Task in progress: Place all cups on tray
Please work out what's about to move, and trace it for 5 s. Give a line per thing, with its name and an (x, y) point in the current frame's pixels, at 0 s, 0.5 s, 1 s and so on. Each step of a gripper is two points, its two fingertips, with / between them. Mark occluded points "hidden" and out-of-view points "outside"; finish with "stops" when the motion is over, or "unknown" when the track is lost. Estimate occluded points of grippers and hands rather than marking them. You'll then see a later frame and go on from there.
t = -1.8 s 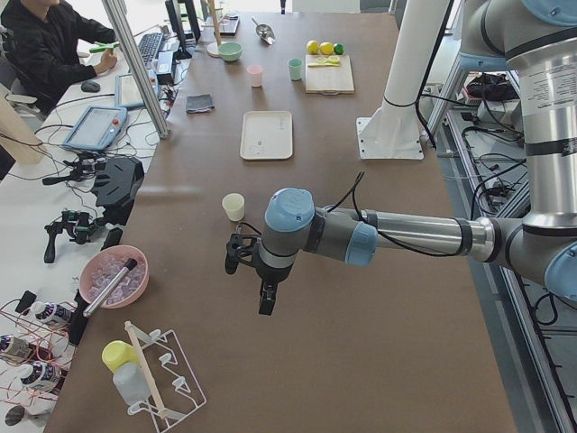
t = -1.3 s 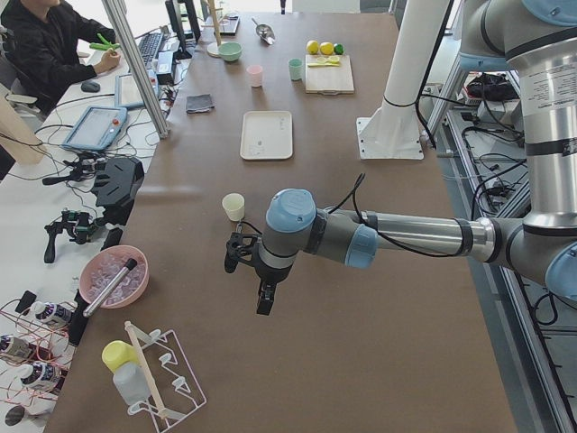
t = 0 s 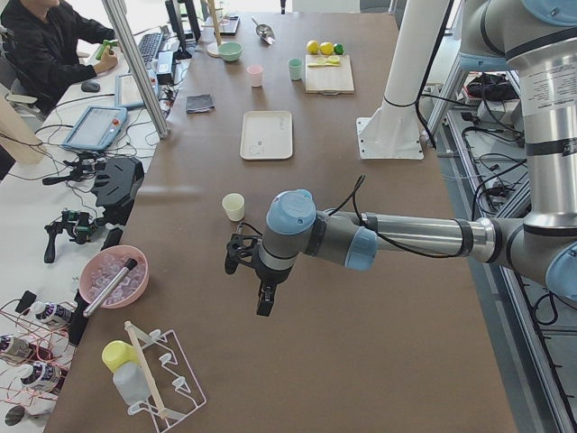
blue cup: (301, 204) (301, 204) (301, 204) (301, 204) hidden hidden (301, 204) (301, 204) (301, 204) (301, 204) (294, 192)
robot's left gripper: (261, 311)/(266, 279) (261, 310)/(266, 278) (258, 300)/(265, 268) (257, 282)/(264, 251) (262, 241)/(263, 214) (281, 228)/(284, 204) (293, 214)/(295, 192) (290, 215)/(291, 194) (294, 216)/(296, 195) (298, 215)/(300, 202) (298, 209)/(298, 208)

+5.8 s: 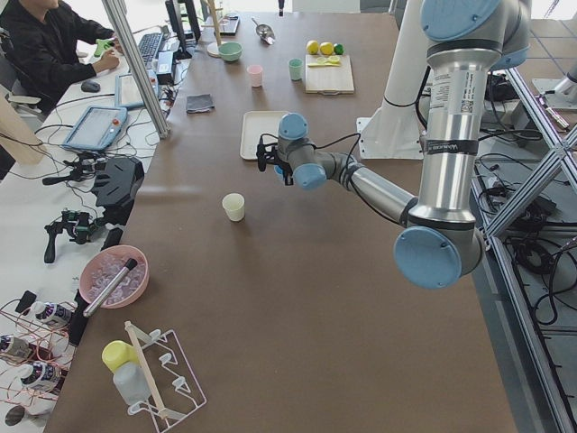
blue cup: (284, 174) (275, 147) (276, 136) (278, 131) (279, 130) (279, 131) (278, 133) (278, 135) (277, 136) stops
robot's left gripper: (284, 177)/(284, 176) (277, 154)/(277, 154) (279, 139)/(279, 138) (280, 137)/(280, 136) (281, 137)/(281, 136) (281, 137)/(281, 137) (280, 139)/(279, 138) (279, 141)/(279, 140) (278, 142)/(278, 141) (277, 144)/(277, 143) (278, 147)/(276, 135)
robot's right gripper: (280, 19)/(280, 13) (275, 39)/(275, 32) (281, 51)/(281, 43) (287, 53)/(287, 46) (291, 58)/(290, 51) (295, 61)/(294, 54) (297, 63)/(296, 55) (297, 63)/(296, 55) (298, 64)/(296, 57) (296, 66)/(295, 60) (294, 65)/(293, 64)

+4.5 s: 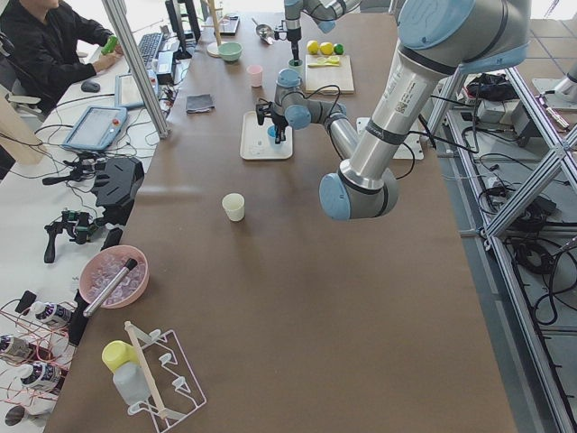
green cup: (296, 69) (293, 69) (288, 68) (283, 70) (279, 77) (276, 90) (276, 98) (277, 103) (276, 105) (275, 106) (275, 110)
robot's left gripper: (277, 144)/(277, 143) (278, 147)/(276, 135) (278, 145)/(277, 128) (260, 153)/(262, 136) (222, 182)/(229, 165) (198, 210)/(208, 192) (207, 215)/(215, 196) (217, 221)/(224, 202) (224, 222)/(231, 203) (233, 223)/(239, 206) (236, 214)/(236, 213)
robot's right gripper: (296, 66)/(295, 60) (294, 65)/(293, 64) (289, 62)/(289, 62) (282, 65)/(282, 65) (278, 72)/(278, 72) (276, 85)/(276, 85) (278, 94)/(278, 94) (277, 98)/(277, 97) (277, 99)/(277, 99) (275, 101)/(275, 100) (274, 103)/(275, 100)

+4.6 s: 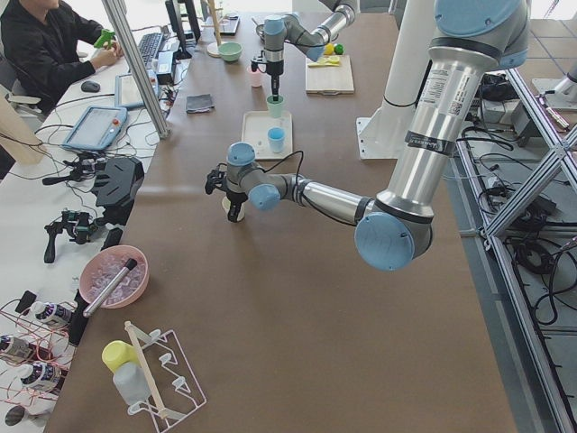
pale yellow cup: (234, 207) (233, 192) (234, 177) (241, 162) (247, 147) (252, 136) (255, 138) (256, 139) (257, 141) hidden hidden
robot's left gripper: (234, 222)/(239, 209) (235, 212)/(235, 211) (230, 178)/(230, 178) (233, 153)/(233, 152) (243, 147)/(243, 146) (253, 144)/(253, 144) (257, 146)/(257, 145) (255, 147)/(256, 143) (249, 142)/(250, 126) (243, 133)/(244, 118) (234, 139)/(239, 123)
robot's right gripper: (275, 101)/(275, 101) (274, 104)/(275, 99) (271, 94)/(273, 86) (262, 77)/(264, 69) (254, 63)/(255, 54) (253, 61)/(254, 52) (255, 66)/(256, 57) (254, 70)/(254, 61) (256, 73)/(257, 68) stops

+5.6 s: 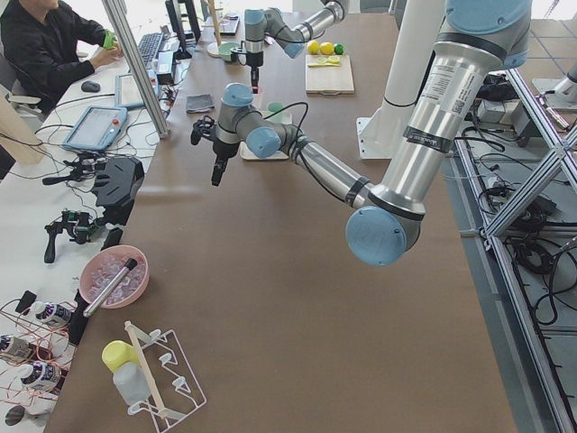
pink cup: (255, 97) (257, 107) (258, 110) stops
robot's left gripper: (217, 183)/(224, 165) (208, 196)/(213, 177) (207, 201)/(212, 181) (204, 204)/(210, 184) (205, 209)/(212, 189) (210, 236)/(219, 213) (230, 292)/(240, 263) (246, 318)/(252, 285) stops
robot's right gripper: (255, 92)/(255, 92) (258, 103)/(258, 103) (259, 108)/(259, 104) (244, 85)/(245, 77) (241, 60)/(243, 52) (249, 32)/(250, 23) (271, 21)/(271, 13) (279, 17)/(281, 10) (280, 12)/(282, 4) stops

